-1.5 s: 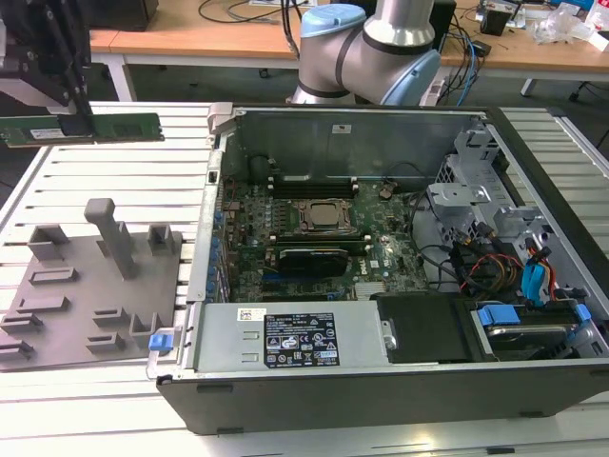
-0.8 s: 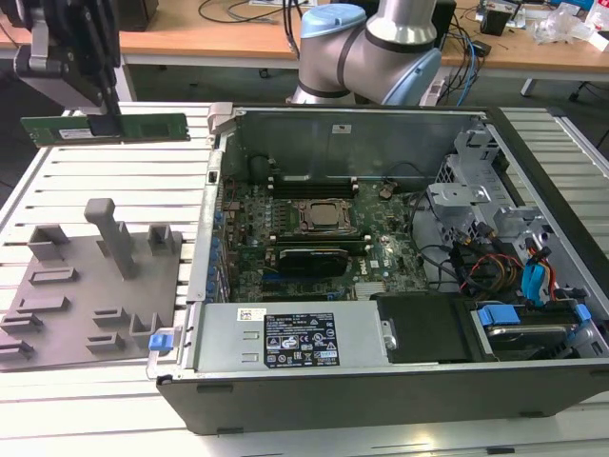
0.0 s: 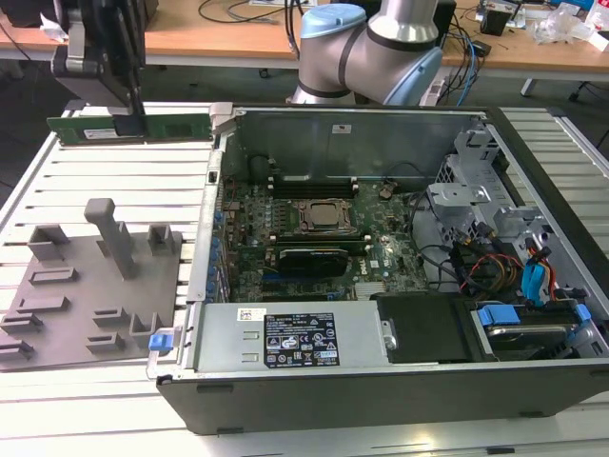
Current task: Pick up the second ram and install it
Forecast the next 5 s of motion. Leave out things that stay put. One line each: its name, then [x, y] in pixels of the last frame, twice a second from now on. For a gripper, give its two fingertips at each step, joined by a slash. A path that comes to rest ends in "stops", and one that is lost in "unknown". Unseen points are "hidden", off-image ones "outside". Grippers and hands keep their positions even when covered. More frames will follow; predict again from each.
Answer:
green RAM stick: [130, 129] [151, 132] [172, 135] [193, 137] [205, 135] [216, 137] [226, 140] [236, 143] [246, 146] [257, 148] [269, 150]
gripper: [102, 157]/[101, 160] [121, 157]/[120, 160] [143, 157]/[142, 160] [166, 164]/[165, 167] [178, 158]/[178, 162] [194, 162]/[194, 166] [202, 165]/[201, 168] [211, 167]/[210, 170] [223, 169]/[222, 172] [234, 171]/[234, 174] [249, 174]/[249, 177]

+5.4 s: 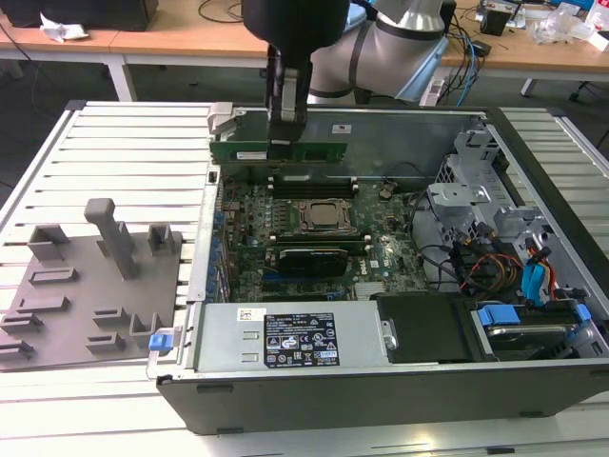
green RAM stick: [278, 152] [284, 154] [290, 155] [297, 157] [304, 165] [308, 171] [311, 178] [314, 182] [317, 185] [321, 189] [324, 191]
gripper: [256, 175]/[256, 178] [264, 179]/[264, 182] [273, 179]/[273, 182] [278, 179]/[278, 182] [286, 186]/[286, 189] [289, 192]/[289, 195] [294, 199]/[294, 202] [296, 203]/[296, 205] [300, 207]/[300, 210] [305, 210]/[305, 213] [308, 213]/[308, 216]

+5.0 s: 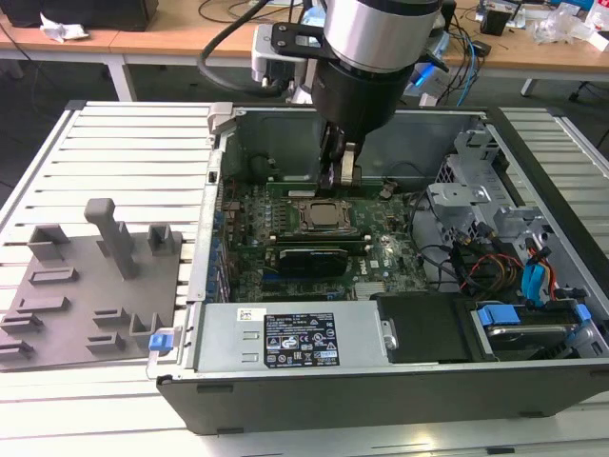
green RAM stick: [324, 191] [331, 191] [336, 191] [338, 191] [341, 191] [343, 191] [344, 193] [344, 196] [343, 200] [343, 203] [344, 205]
gripper: [308, 213]/[308, 216] [314, 213]/[314, 216] [324, 211]/[324, 214] [330, 210]/[331, 213] [330, 210]/[331, 213] [331, 211]/[331, 213] [330, 213]/[331, 216] [330, 216]/[330, 219] [330, 220]/[330, 223] [330, 224]/[330, 226] [331, 225]/[332, 228]

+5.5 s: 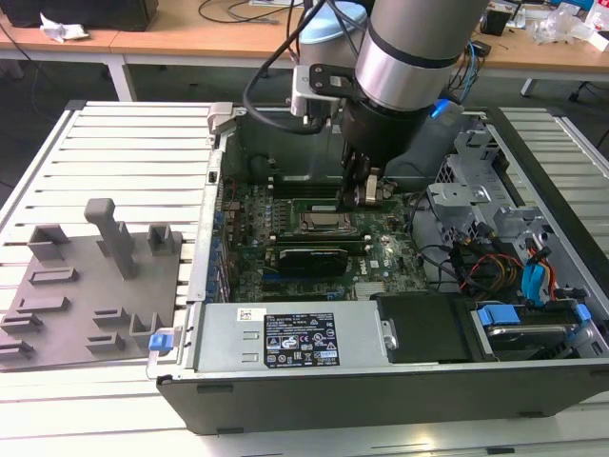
green RAM stick: [344, 207] [344, 208] [344, 210] [344, 212] [344, 215] [343, 217] [342, 220] [342, 223] [341, 225] [338, 227] [334, 228]
gripper: [332, 227]/[332, 229] [333, 228]/[333, 231] [333, 230]/[333, 233] [334, 232]/[334, 235] [333, 233]/[333, 236] [333, 236]/[333, 239] [332, 239]/[332, 242] [332, 242]/[332, 244] [332, 245]/[332, 247] [330, 249]/[330, 251] [322, 247]/[322, 249]

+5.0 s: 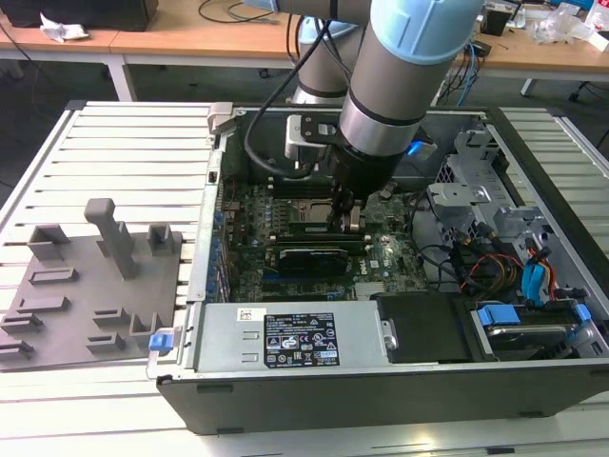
green RAM stick: [334, 228] [329, 228] [325, 230] [322, 233] stops
gripper: [322, 247]/[322, 249] [316, 245]/[316, 248] [312, 249]/[312, 251] [310, 251]/[310, 254] [311, 253]/[311, 255] [311, 253]/[311, 255] [311, 253]/[311, 255] [311, 253]/[311, 256] [311, 253]/[311, 256] [311, 254]/[311, 257] [311, 237]/[312, 243]

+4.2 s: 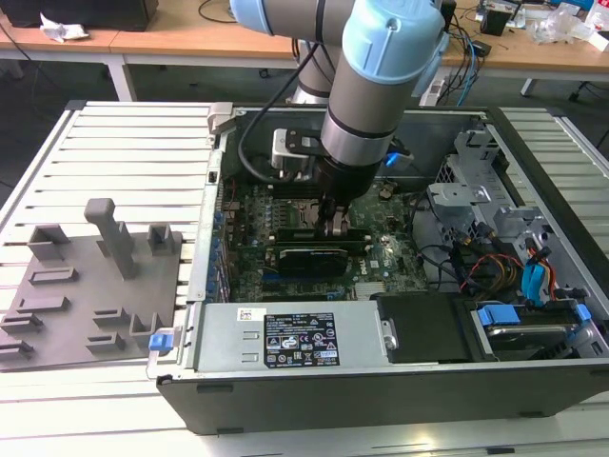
gripper: [311, 254]/[311, 257] [311, 249]/[311, 256] [312, 235]/[312, 235] [312, 234]/[312, 234] [316, 234]/[316, 234] [343, 241]/[343, 241] [347, 248]/[347, 248] [346, 247]/[346, 247] [319, 247]/[319, 248] [297, 248]/[297, 248] [282, 250]/[282, 250]

